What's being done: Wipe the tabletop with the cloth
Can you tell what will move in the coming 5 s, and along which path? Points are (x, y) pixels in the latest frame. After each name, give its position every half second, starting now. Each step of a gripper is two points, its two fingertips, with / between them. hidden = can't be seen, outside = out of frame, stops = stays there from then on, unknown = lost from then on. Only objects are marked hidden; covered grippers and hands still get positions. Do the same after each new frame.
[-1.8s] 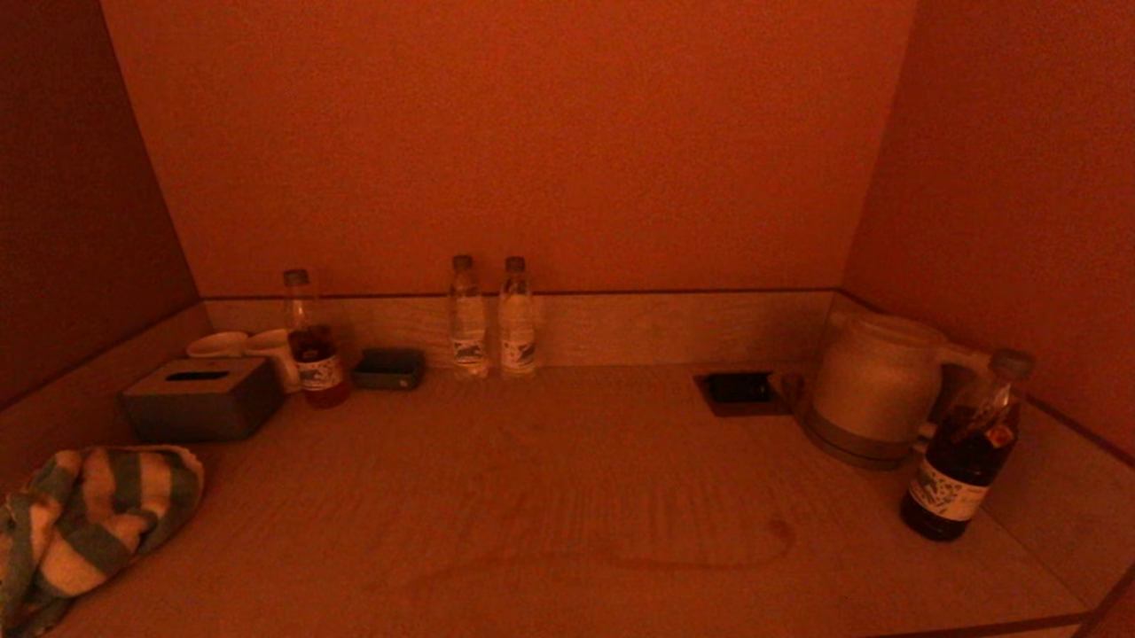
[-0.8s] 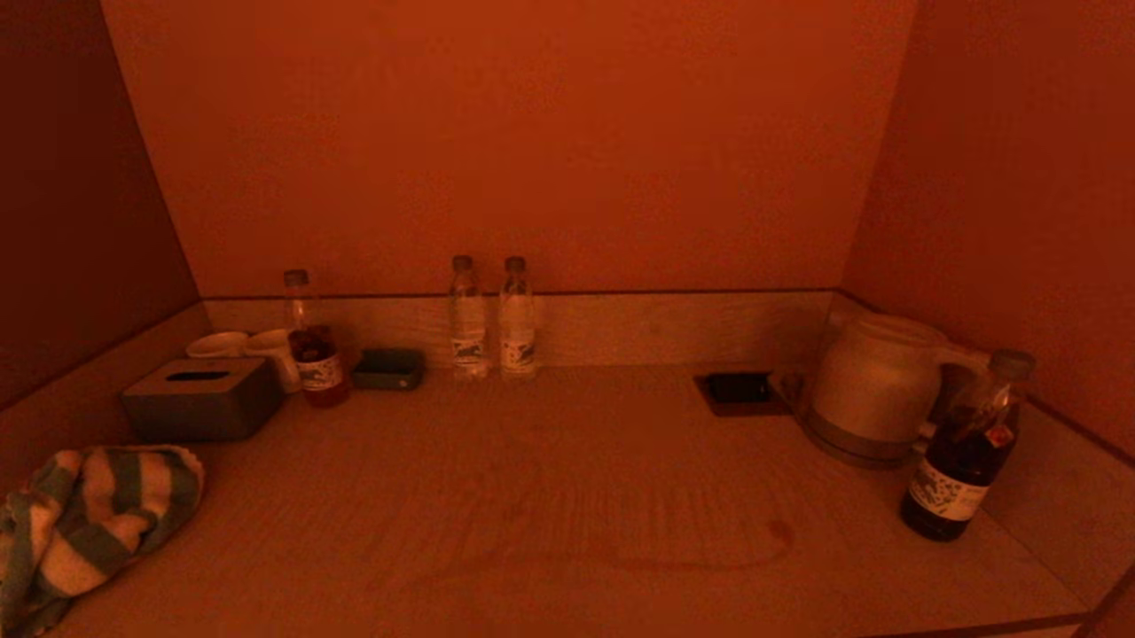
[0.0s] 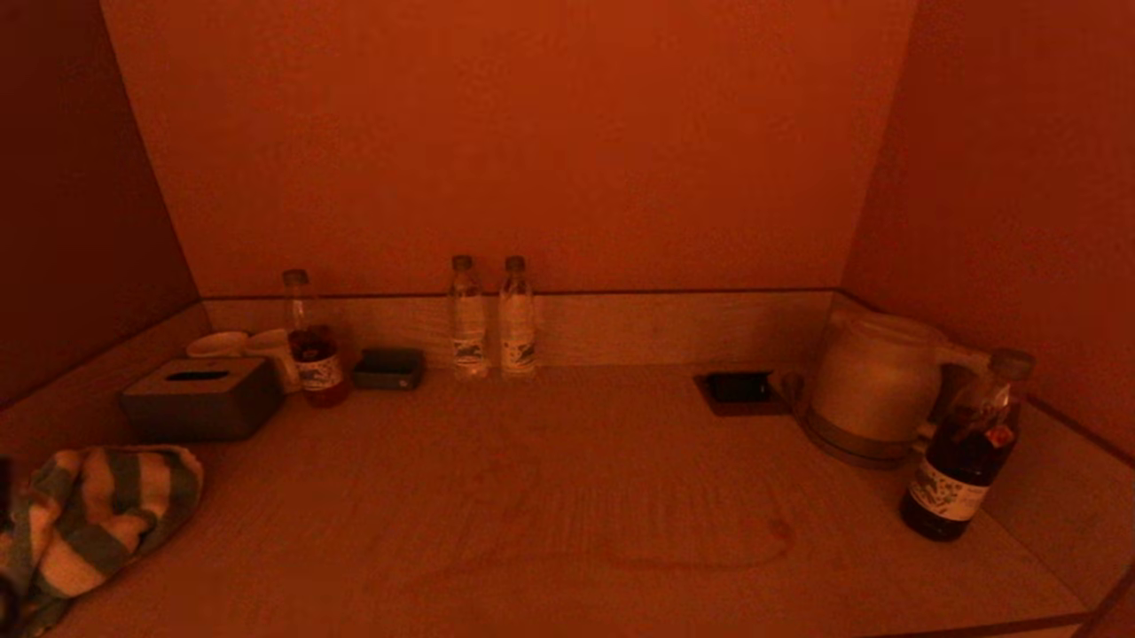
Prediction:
striped cloth: (89, 526) (89, 526) (89, 526) (89, 526) (89, 526) (89, 528) (101, 491) (119, 434) (138, 378) (245, 336) (377, 398)
robot's left gripper: (14, 451)/(19, 451) (110, 452)/(114, 452) (90, 454)/(149, 445) (52, 450)/(150, 430) (74, 474)/(176, 445) (100, 493)/(200, 462) (139, 488)/(176, 477) (149, 432)/(158, 428) (184, 328)/(192, 325) (302, 277)/(308, 275) (424, 345)/(430, 343)

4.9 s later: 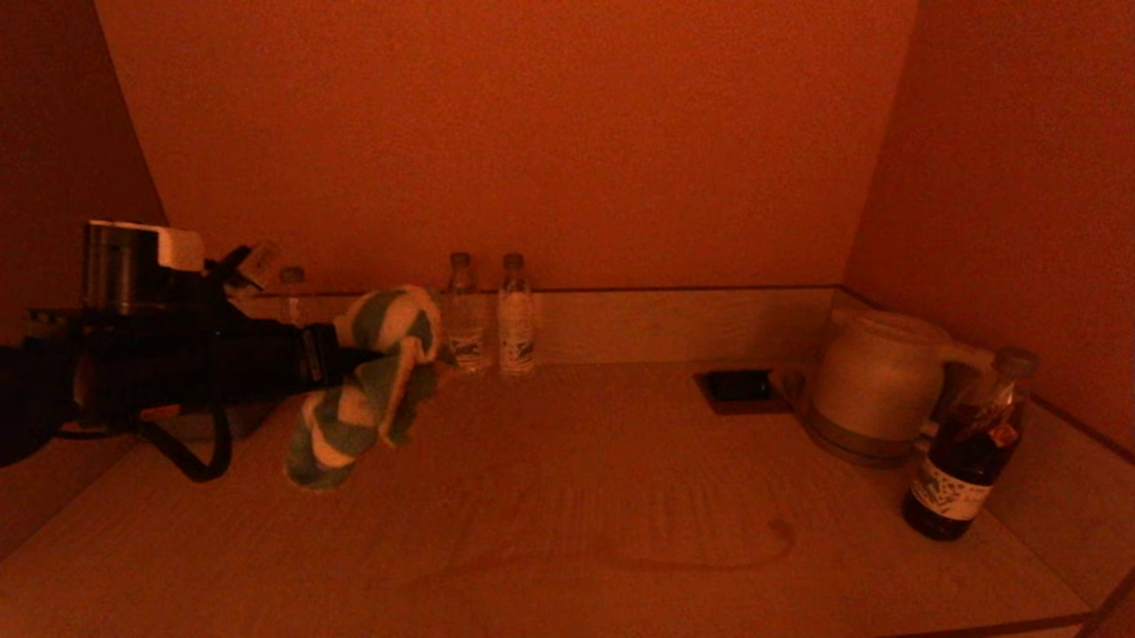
striped cloth: (365, 381) (409, 446) (407, 467) (416, 456) (430, 447) (464, 448) (509, 454) (512, 464) (516, 474) (503, 474) (453, 460)
robot's left gripper: (403, 329)/(409, 327) (446, 389)/(452, 387) (439, 415)/(445, 414) (449, 405)/(455, 404) (457, 401)/(463, 400) (489, 402)/(495, 401) (533, 400)/(539, 399) (549, 410)/(555, 408) (555, 432)/(561, 432) (539, 422)/(546, 421) (510, 404)/(516, 403)

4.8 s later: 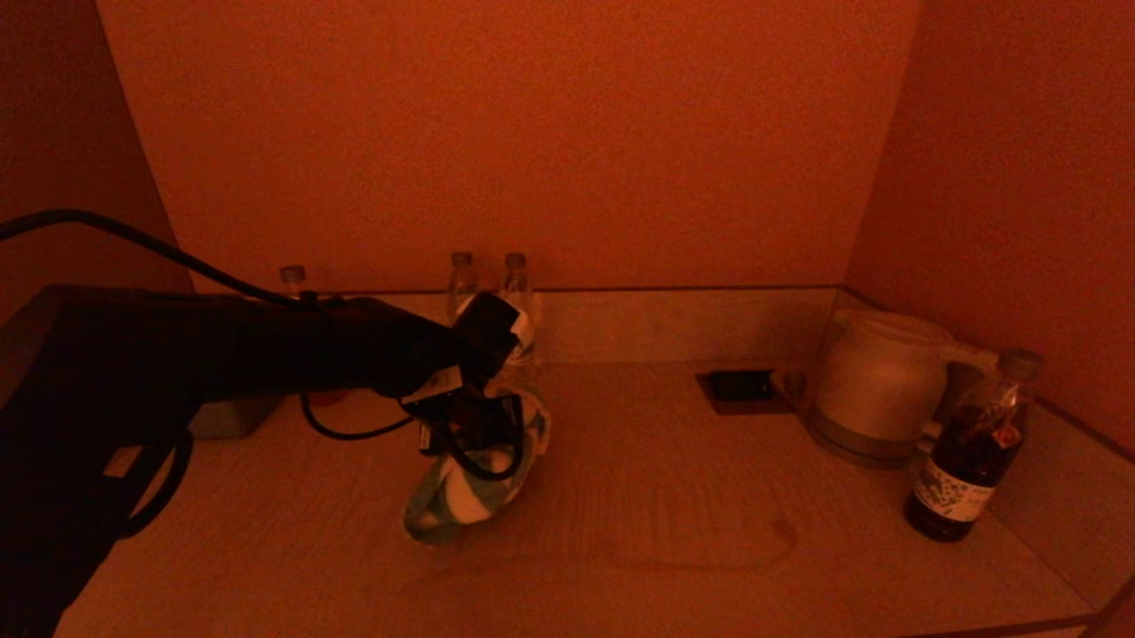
striped cloth: (477, 463) (417, 456) (362, 468) (355, 483) (349, 498) (356, 504) (370, 506) (386, 508) (408, 509) (436, 513) (454, 515)
robot's left gripper: (511, 409)/(517, 407) (447, 401)/(454, 399) (399, 409)/(406, 407) (379, 433)/(386, 432) (380, 442)/(388, 441) (394, 453)/(401, 451) (411, 456)/(418, 455) (429, 461)/(436, 459) (456, 462)/(463, 461) (481, 464)/(488, 462) (502, 466)/(508, 465)

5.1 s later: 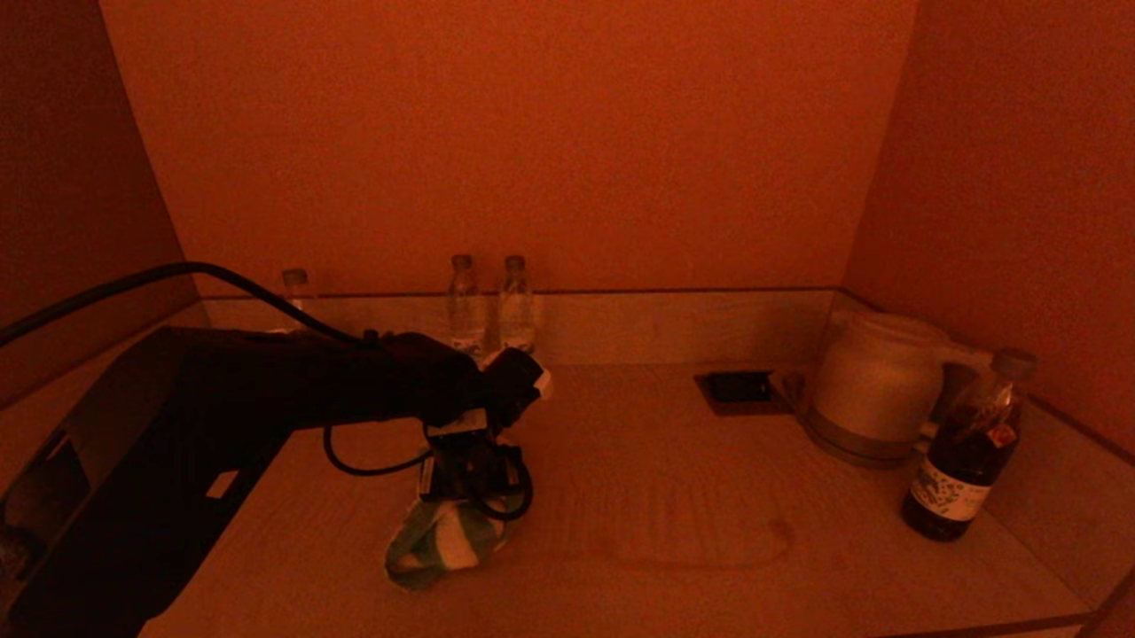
striped cloth: (456, 516) (469, 516) (484, 516) (496, 517) (475, 510) (451, 502) (427, 494) (351, 498) (332, 511) (353, 520) (389, 526)
robot's left gripper: (503, 466)/(510, 466) (515, 467)/(522, 466) (529, 465)/(536, 465) (539, 460)/(546, 460) (548, 452)/(555, 452) (533, 426)/(540, 425) (453, 433)/(460, 432) (374, 436)/(382, 434) (350, 463)/(358, 461) (385, 481)/(392, 480) (435, 482)/(443, 481)

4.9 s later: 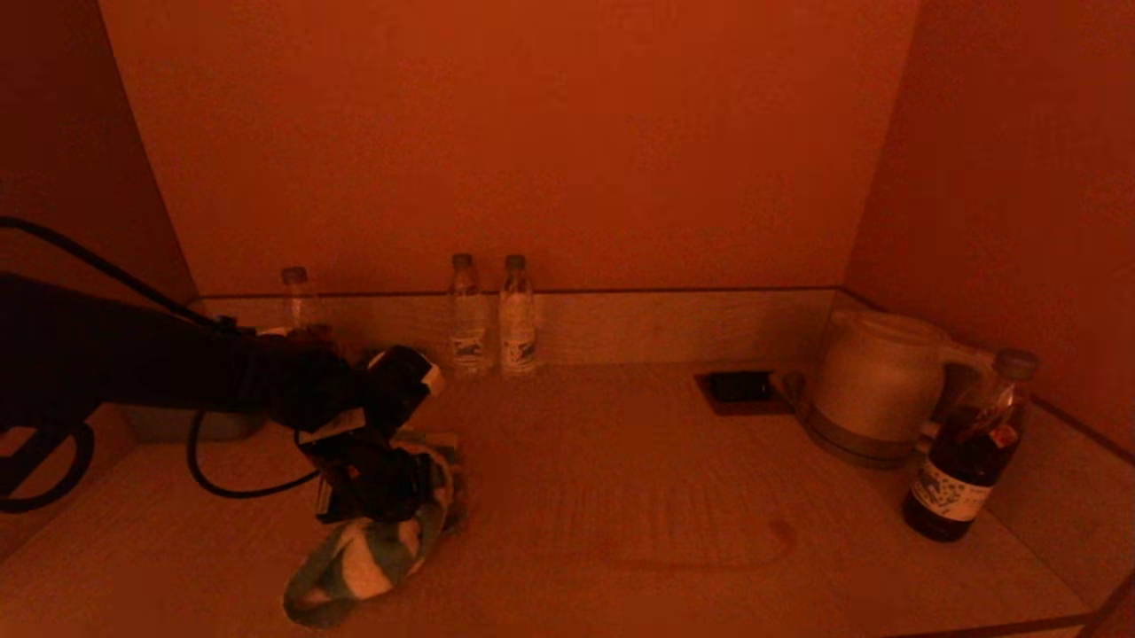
striped cloth: (378, 525) (420, 528) (460, 532) (492, 534) (523, 536) (554, 537) (581, 538) (608, 538) (637, 536) (666, 530) (690, 524)
robot's left gripper: (423, 480)/(430, 478) (465, 488)/(472, 487) (511, 486)/(518, 485) (543, 486)/(550, 485) (568, 485)/(575, 484) (601, 478)/(608, 477) (633, 488)/(640, 487) (657, 496)/(664, 496) (678, 492)/(685, 493) (699, 477)/(706, 477) (726, 474)/(734, 476)

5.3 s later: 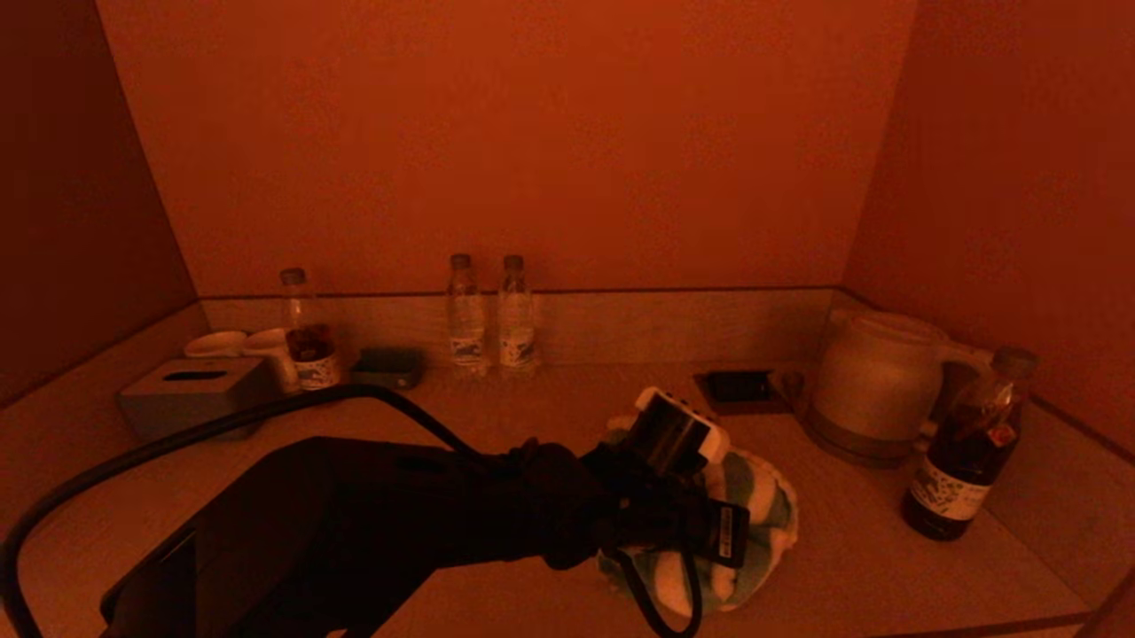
striped cloth: (702, 519) (724, 518) (735, 516) (745, 515) (751, 514) (732, 511) (712, 509) (660, 491) (611, 471) (611, 459) (633, 468)
robot's left gripper: (736, 479)/(743, 481) (751, 470)/(758, 473) (766, 461)/(773, 464) (767, 466)/(774, 471) (759, 484)/(765, 490) (749, 494)/(754, 500) (705, 491)/(710, 496) (641, 473)/(646, 479) (597, 445)/(602, 449) (611, 424)/(616, 427) (650, 445)/(657, 448)

